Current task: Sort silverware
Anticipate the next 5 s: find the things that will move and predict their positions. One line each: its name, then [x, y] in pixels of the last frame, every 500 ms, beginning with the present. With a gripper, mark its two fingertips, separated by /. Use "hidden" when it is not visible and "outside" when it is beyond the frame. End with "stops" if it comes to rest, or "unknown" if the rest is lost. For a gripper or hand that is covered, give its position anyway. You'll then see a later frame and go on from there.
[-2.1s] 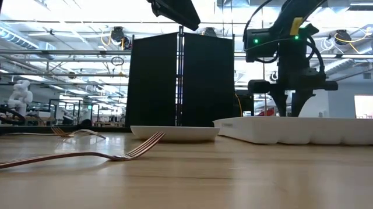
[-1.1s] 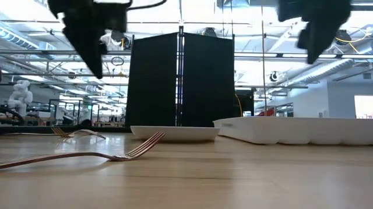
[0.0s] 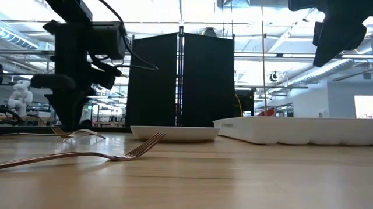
copper fork: [55, 134] [55, 134] [66, 119] [133, 55] [230, 33] [265, 45] [254, 35] [256, 33] [252, 28] [266, 38] [262, 96]
robot's left gripper: [73, 129]/[68, 130] [65, 141]/[60, 143] [74, 130]/[73, 130] [160, 36]/[160, 36] [232, 22]/[232, 22] [258, 33]/[258, 33] [254, 22]/[254, 22] [253, 17]/[253, 17] [252, 20]/[251, 16] [234, 69]/[233, 59] [207, 13]/[201, 1]
robot's right gripper: [318, 59]/[316, 66] [324, 57]/[321, 64] [326, 56]/[323, 64] [322, 47]/[319, 54] [276, 25]/[279, 31] [258, 26]/[261, 32] [252, 28]/[255, 35] [248, 26]/[251, 33] [246, 27]/[246, 28] [257, 36]/[257, 36] [257, 107]/[257, 107]

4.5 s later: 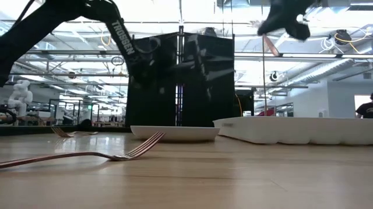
copper fork: [266, 38] [262, 96] hidden hidden hidden hidden hidden hidden hidden hidden hidden
copper utensil: hidden hidden hidden hidden hidden hidden hidden hidden [179, 111] [220, 91] [239, 100]
robot's left gripper: [234, 69]/[233, 59] [207, 13]/[201, 1] [198, 49]/[199, 43] [197, 47]/[199, 40] [172, 91]/[176, 90] [176, 126]/[180, 124] [172, 131]/[176, 131] [167, 137]/[168, 137] [175, 111]/[175, 111] [229, 89]/[229, 89] [269, 103]/[269, 103]
robot's right gripper: [257, 36]/[257, 36] [257, 107]/[257, 107] [259, 127]/[259, 127] [258, 123]/[264, 127] [256, 87]/[259, 92] [261, 75]/[263, 81] [267, 80]/[269, 85] [266, 79]/[268, 85] [270, 73]/[271, 79] [277, 43]/[278, 50] [283, 46]/[283, 52]

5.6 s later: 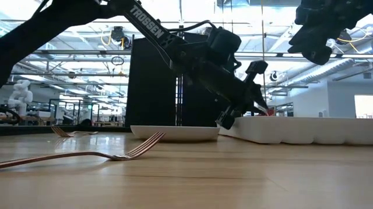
copper fork: [74, 133] [74, 133] [74, 133] [74, 133] [74, 133] [75, 133] [100, 121] [166, 90] [234, 81] [272, 97] hidden
robot's left gripper: [265, 112]/[268, 108] [265, 105]/[268, 100] [201, 74]/[204, 72] [107, 91]/[110, 92] [79, 119]/[87, 121] [73, 134]/[83, 136] [79, 134]/[80, 134] [166, 86]/[166, 86] [225, 82]/[225, 82] [265, 108]/[265, 108] [264, 123]/[263, 124]
robot's right gripper: [289, 46]/[288, 52] [289, 46]/[289, 52] [298, 50]/[297, 56] [296, 51]/[296, 57] [297, 52]/[296, 58] [297, 51]/[296, 58] [296, 51]/[296, 57] [293, 48]/[293, 55] [288, 44]/[289, 51] stops

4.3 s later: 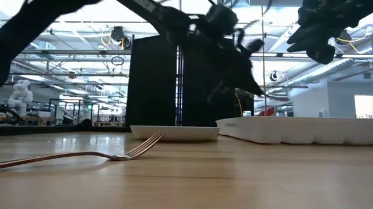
white plate: [175, 134] [171, 133] [168, 133] stops
robot's left gripper: [259, 94]/[259, 95] [265, 122]/[265, 122] [267, 118]/[262, 124] [269, 119]/[263, 126] [260, 90]/[254, 97] [157, 58]/[155, 53] [35, 32]/[31, 24] outside outside outside outside
robot's right gripper: [287, 45]/[287, 51] [287, 46]/[288, 52] [288, 46]/[288, 52] [290, 48]/[290, 54] [291, 49]/[291, 55] [299, 57]/[299, 63] [307, 55]/[305, 61] [308, 58]/[306, 65] [306, 60]/[304, 66] stops

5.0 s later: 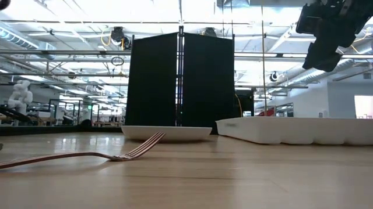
copper fork: [1, 147] [63, 73] [218, 51] [249, 19] [251, 6] [256, 20] [261, 35] [259, 46] [254, 55] [248, 64] [245, 64]
robot's left gripper: outside [44, 86]/[44, 86] [221, 51]/[221, 51] [252, 12]/[252, 12] outside outside [254, 25]/[259, 19] [233, 100]/[238, 96] [199, 43]/[202, 34] [249, 63]/[254, 59] [244, 71]/[249, 68]
robot's right gripper: [306, 62]/[304, 68] [308, 61]/[306, 67] [320, 57]/[316, 64] [286, 11]/[282, 20] [262, 2]/[254, 28] [248, 25]/[245, 35] [272, 52]/[272, 52] [304, 85]/[304, 85] [316, 105]/[316, 105] [294, 92]/[294, 92] [289, 88]/[289, 88]

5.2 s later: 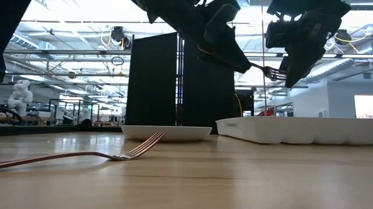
copper fork: [244, 63] [238, 65] [235, 67] [248, 51] [265, 18] [267, 10] [270, 13] [268, 18] [268, 37] [278, 59] [279, 57]
robot's left gripper: [245, 71]/[249, 68] [246, 70]/[248, 69] [232, 81]/[234, 80] [262, 46]/[263, 44] [275, 14]/[275, 11] [272, 7]/[272, 5] [275, 7]/[276, 5] [276, 8]/[277, 2] [279, 38]/[284, 17] [286, 54]/[295, 33] [287, 54]/[287, 53]
robot's right gripper: [288, 87]/[288, 87] [286, 83]/[285, 86] [315, 88]/[312, 91] [298, 26]/[297, 34] [282, 4]/[278, 20] [281, 18]/[277, 39] [276, 2]/[270, 23] [270, 11]/[269, 13] [275, 31]/[275, 31] [274, 45]/[274, 45] [273, 44]/[273, 45]

